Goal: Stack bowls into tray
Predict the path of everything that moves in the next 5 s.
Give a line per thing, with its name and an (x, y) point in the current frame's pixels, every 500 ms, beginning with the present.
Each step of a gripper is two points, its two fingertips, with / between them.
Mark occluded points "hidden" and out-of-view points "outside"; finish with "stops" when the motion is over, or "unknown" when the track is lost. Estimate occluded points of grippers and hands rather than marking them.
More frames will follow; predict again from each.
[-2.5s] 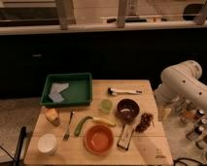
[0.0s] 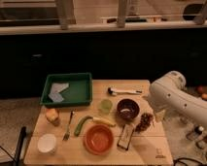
robot's right gripper: (158, 120)/(145, 99) (157, 120)/(143, 100) (156, 120)/(141, 101) (155, 121)/(140, 103) (154, 122)/(138, 105) (152, 123)/(135, 107) (151, 123)/(134, 108) (150, 123)/(133, 109) (150, 123)/(133, 110) (150, 123)/(132, 110) (149, 122)/(130, 110)

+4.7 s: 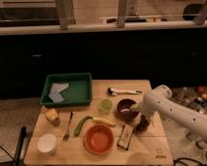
dark purple bowl: (128, 110) (128, 110) (128, 110) (128, 110) (128, 109) (127, 108) (128, 107) (126, 108) (124, 110) (121, 111) (119, 112)
robot's right gripper: (150, 123)/(132, 110) (149, 121)/(130, 110) (147, 120)/(127, 111) (146, 120)/(126, 111) (141, 118)/(131, 113) (136, 116)/(135, 116) (136, 116)/(135, 116) (139, 115)/(138, 114) (141, 113)/(140, 112) (142, 112)/(141, 111) (141, 111)/(140, 111)

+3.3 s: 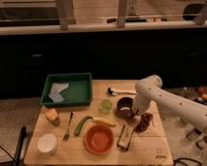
dark purple bowl: (127, 108) (125, 109) (122, 110) (120, 112) (117, 113) (114, 115) (112, 116) (109, 117) (107, 119) (103, 124) (103, 126)
robot's right gripper: (137, 115)/(136, 115) (141, 114)/(139, 113) (142, 113)/(141, 112) (142, 112)/(141, 111) (138, 110)/(137, 110) (137, 109)/(135, 108) (133, 111)/(132, 110) (129, 115)/(127, 115) (121, 121)/(120, 121) (117, 127)/(116, 126) (116, 130)/(115, 130)

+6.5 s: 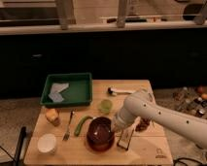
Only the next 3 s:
dark purple bowl: (101, 130) (100, 133) (101, 137) stops
robot's right gripper: (118, 132)/(110, 132) (122, 134)/(101, 133) (122, 135)/(100, 132) (122, 137)/(100, 132) (118, 140)/(96, 133) (114, 142)/(93, 133) (115, 143)/(94, 133)

